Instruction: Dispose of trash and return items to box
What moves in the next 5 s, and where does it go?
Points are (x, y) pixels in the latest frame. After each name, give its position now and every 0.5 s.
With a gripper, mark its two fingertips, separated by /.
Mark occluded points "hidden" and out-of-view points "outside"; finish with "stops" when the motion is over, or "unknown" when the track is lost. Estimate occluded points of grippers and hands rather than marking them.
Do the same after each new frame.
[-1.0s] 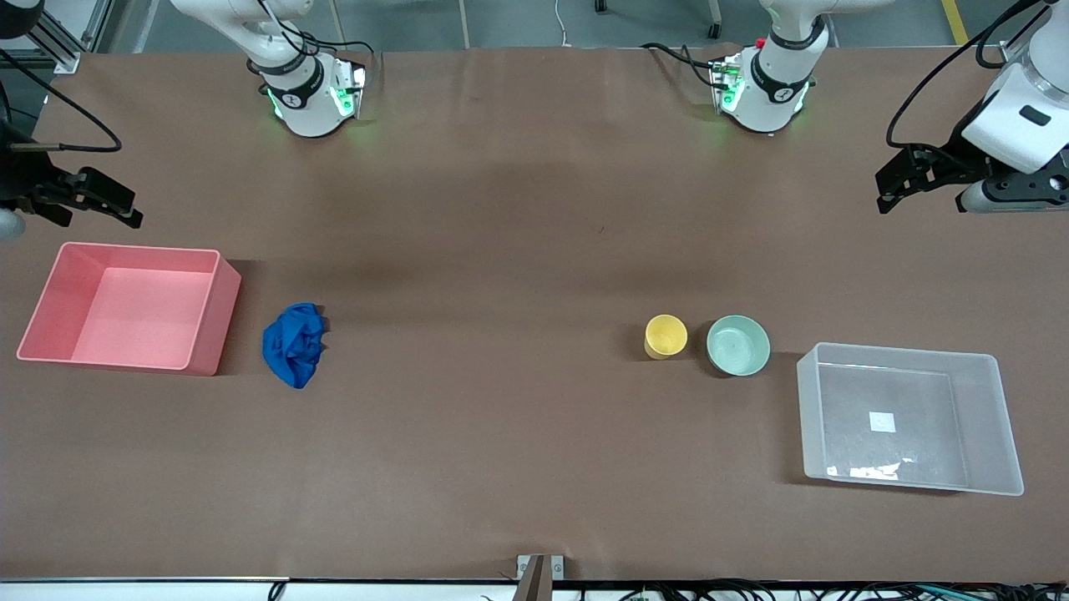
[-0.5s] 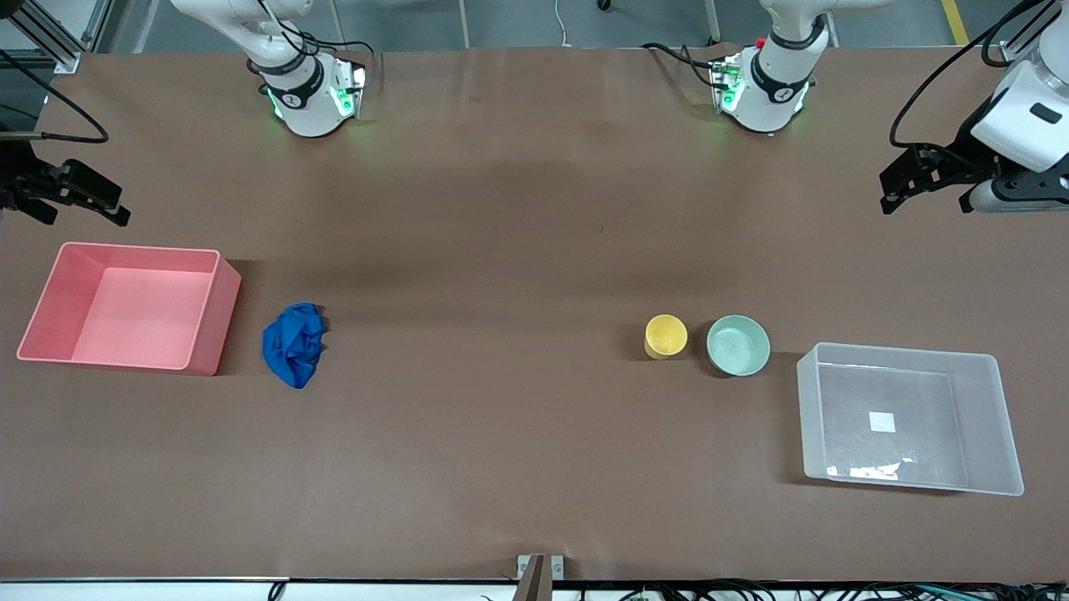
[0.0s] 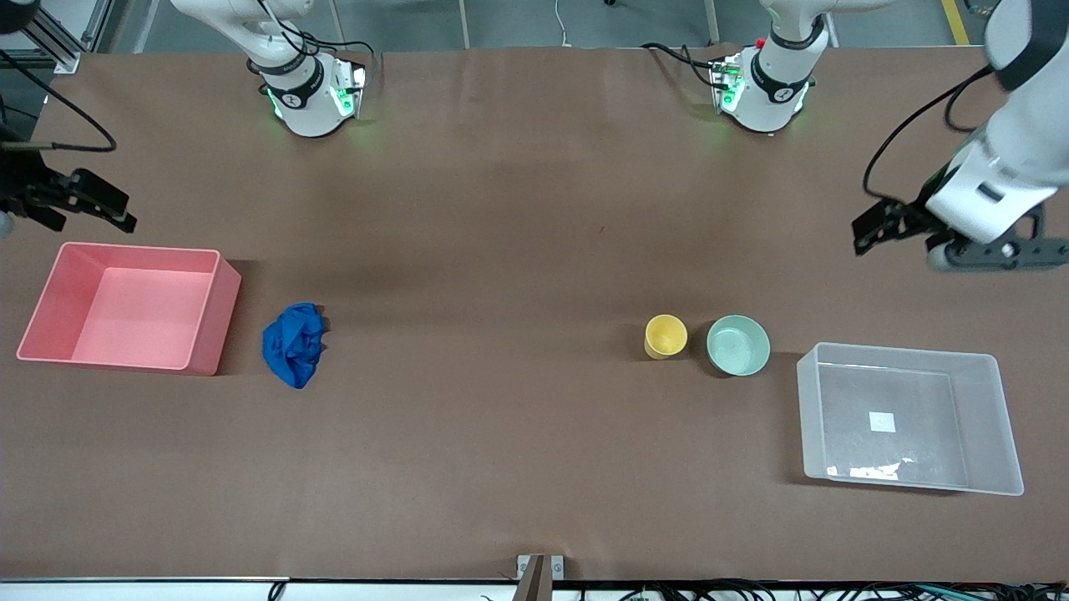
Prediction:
crumpled blue cloth: (294, 344) (294, 344) (294, 344) (294, 344) (294, 344) (281, 337) (266, 328) (205, 314) (145, 303) (141, 305) (166, 312)
mint green bowl: (737, 346) (737, 346) (737, 346) (737, 346) (737, 346) (774, 360) (815, 375) (854, 397) stops
robot's left gripper: (860, 250)/(925, 248) (805, 304)/(859, 298) (765, 331)/(809, 324) (753, 340)/(781, 336) (751, 343)/(769, 340) (763, 348)/(764, 348) (824, 365)/(826, 364) (905, 404)/(907, 404) (898, 405)/(900, 405) (884, 405)/(903, 405) (877, 414)/(933, 414)
robot's right gripper: (67, 226)/(132, 227) (144, 278)/(200, 278) (213, 309)/(261, 308) (241, 319)/(285, 318) (258, 331)/(299, 331) (277, 333)/(298, 333) (274, 321)/(281, 321) (201, 300)/(208, 300) (127, 287)/(134, 287) (137, 291)/(144, 291) (131, 297)/(165, 295)

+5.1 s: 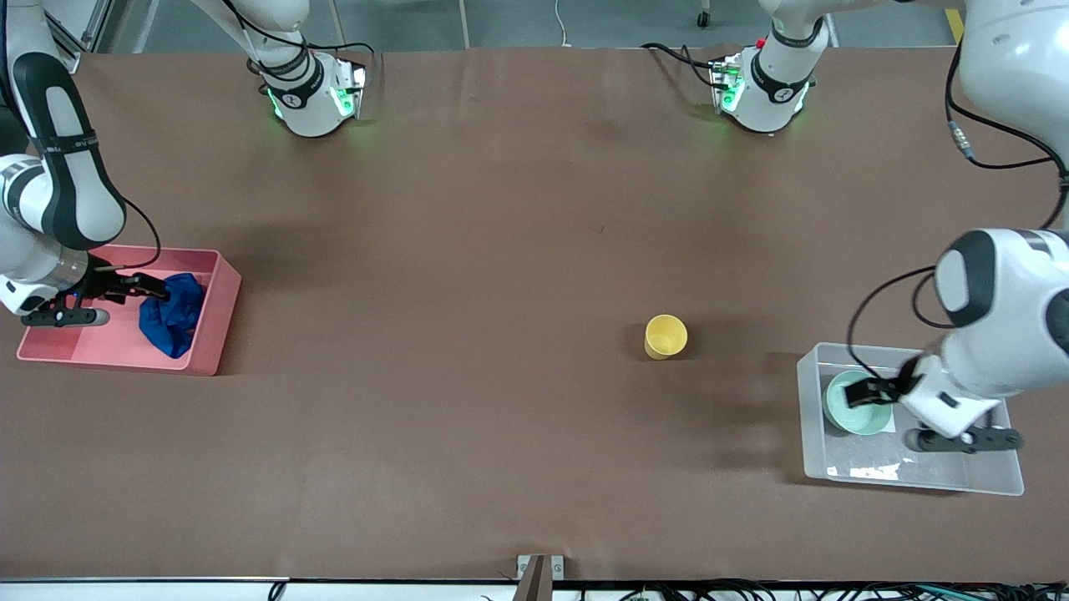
yellow cup: (665, 337) (665, 337) (665, 337) (671, 346) (678, 356) (766, 376) (856, 386) (889, 389) (869, 391) stops
robot's left gripper: (850, 403)/(906, 402) (742, 365)/(788, 354) (678, 342)/(715, 326) (670, 335)/(691, 326) (688, 347)/(689, 346) (792, 375)/(793, 374) (890, 387)/(892, 387) (914, 393)/(915, 393) (888, 395)/(889, 395) (875, 399)/(895, 402) (888, 405)/(943, 407)
robot's right gripper: (125, 299)/(166, 297) (111, 304)/(159, 301) (89, 275)/(144, 273) (96, 237)/(157, 235) (88, 203)/(152, 200) (68, 202)/(136, 199) (71, 220)/(139, 217) (76, 226)/(144, 223) stops

